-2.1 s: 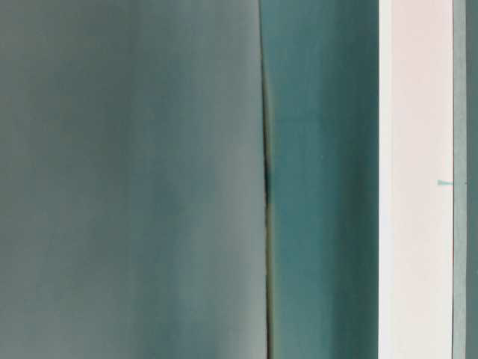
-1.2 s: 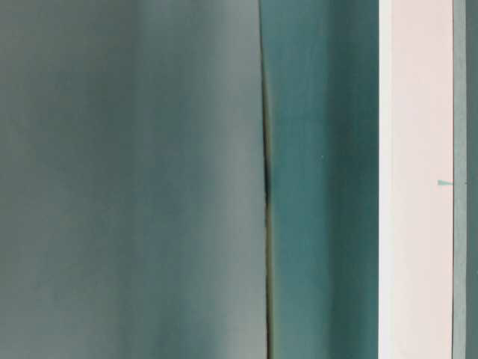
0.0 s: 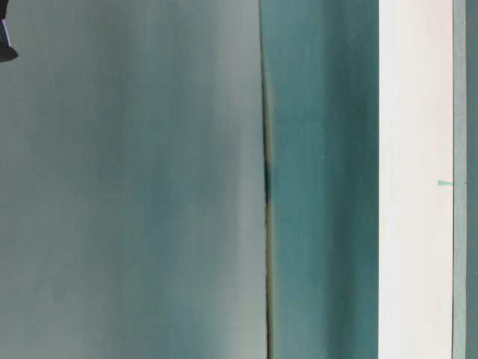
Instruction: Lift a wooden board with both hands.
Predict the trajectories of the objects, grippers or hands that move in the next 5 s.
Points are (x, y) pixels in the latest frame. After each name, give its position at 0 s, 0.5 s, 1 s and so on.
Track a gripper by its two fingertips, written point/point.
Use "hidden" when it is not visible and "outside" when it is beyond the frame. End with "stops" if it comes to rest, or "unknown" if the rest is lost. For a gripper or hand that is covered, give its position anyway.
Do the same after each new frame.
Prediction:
pale wooden board: (416, 182) (416, 182) (416, 182) (416, 182) (416, 182) (409, 181) (392, 181) (347, 183) (227, 191) (136, 191) (33, 189)

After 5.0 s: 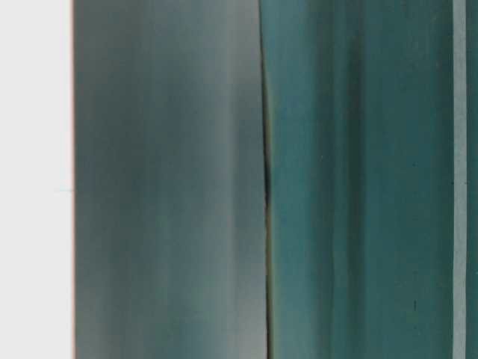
pale wooden board: (33, 189) hidden hidden hidden (38, 197) (180, 194) (265, 192) (334, 189) (377, 184) (404, 181) (413, 178)

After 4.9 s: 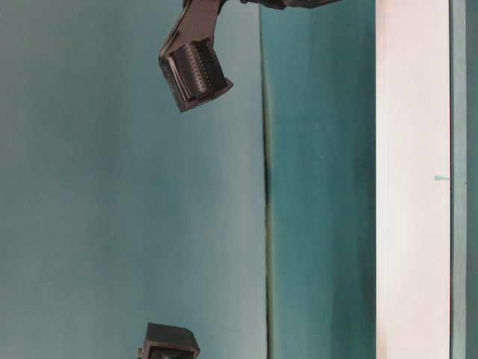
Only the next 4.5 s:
right gripper: outside outside outside outside outside outside (167, 6)/(173, 2) (96, 4)/(106, 1) outside outside

